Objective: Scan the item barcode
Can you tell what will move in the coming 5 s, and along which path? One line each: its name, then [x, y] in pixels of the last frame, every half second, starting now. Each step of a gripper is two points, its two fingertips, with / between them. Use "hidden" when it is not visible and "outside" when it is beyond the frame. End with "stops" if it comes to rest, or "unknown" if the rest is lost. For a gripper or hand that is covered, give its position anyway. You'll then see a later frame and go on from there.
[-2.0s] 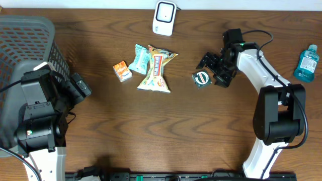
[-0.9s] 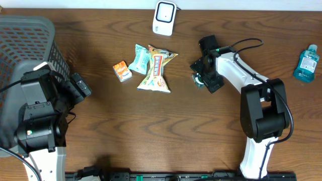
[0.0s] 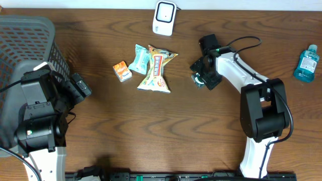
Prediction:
small dark green box with round label: [201, 79] [201, 79] [201, 79] [199, 78] [196, 76] [194, 74] [193, 74] [194, 74] [192, 70] stops
robot's right gripper: [195, 72]/[207, 85] [193, 75]/[204, 87] [194, 73]/[207, 87] [195, 73]/[206, 84] [192, 66]/[202, 75] [188, 64]/[203, 75] [189, 69]/[201, 77] [188, 67]/[201, 74] [187, 57]/[202, 63] [184, 68]/[202, 73] [186, 69]/[199, 73]

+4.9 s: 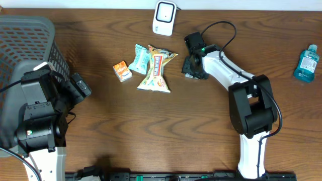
small dark green box with round label: [192, 69] [191, 67] [191, 67] [191, 67] [191, 67] [190, 49] [188, 31] [186, 15] [182, 7] [175, 7] [168, 9]
robot's right gripper: [187, 70]/[199, 74] [185, 63]/[198, 66] [187, 54]/[202, 56] [184, 65]/[201, 67] [186, 69]/[199, 70] [187, 68]/[198, 69] [182, 47]/[195, 48] [181, 10]/[193, 11] outside outside outside

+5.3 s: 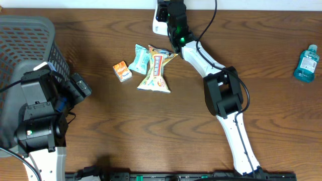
small dark green box with round label: [163, 10] [178, 8] [248, 15] [279, 44] [284, 51] stops
robot's right gripper: outside outside [249, 5]/[262, 10] [286, 39]/[300, 47] [284, 45]/[301, 56] [261, 12]/[277, 24] [191, 49]/[210, 56] [158, 66]/[179, 68] [151, 73]/[172, 72] [152, 76]/[174, 75] [152, 77]/[173, 76]

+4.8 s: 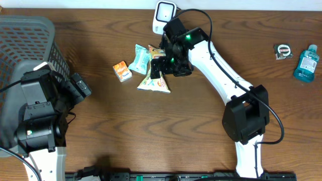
robot's right gripper: [152, 77]/[174, 76] [148, 79]/[170, 77] [147, 80]/[169, 77] [145, 79]/[167, 76] [145, 74]/[167, 70] [154, 69]/[176, 65] [169, 60]/[190, 60] [159, 63]/[180, 61] [155, 63]/[176, 62] [148, 66]/[169, 63] [153, 66]/[173, 65]

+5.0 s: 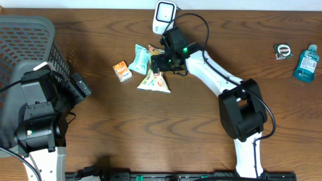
yellow snack bag: [157, 70] [167, 66] [172, 69] [175, 72] [176, 72] [180, 74] [183, 77] [183, 77] [178, 84] stops
robot's right gripper: [153, 66]/[173, 65] [164, 64]/[180, 65] [174, 70]/[175, 70] [182, 74]/[182, 74] [180, 58]/[180, 58] [179, 71]/[179, 71] [181, 68]/[182, 68] [183, 79]/[183, 79] [175, 90]/[178, 89] [180, 73]/[194, 71] [175, 81]/[189, 81]

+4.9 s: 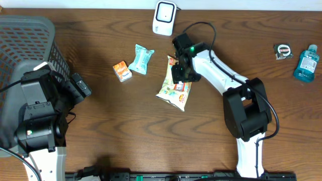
yellow snack bag: [178, 83] [178, 84] [178, 84] [178, 84] [178, 84] [178, 84] [177, 83] [173, 79] [169, 75] [174, 76] [184, 85]
robot's right gripper: [175, 81]/[188, 80] [178, 75]/[195, 75] [163, 67]/[183, 67] [160, 79]/[181, 78] [163, 82]/[183, 80] [163, 80]/[184, 78] [164, 82]/[183, 80] [174, 80]/[174, 79] [168, 75]/[168, 75] [170, 66]/[170, 66] [187, 79]/[189, 81]

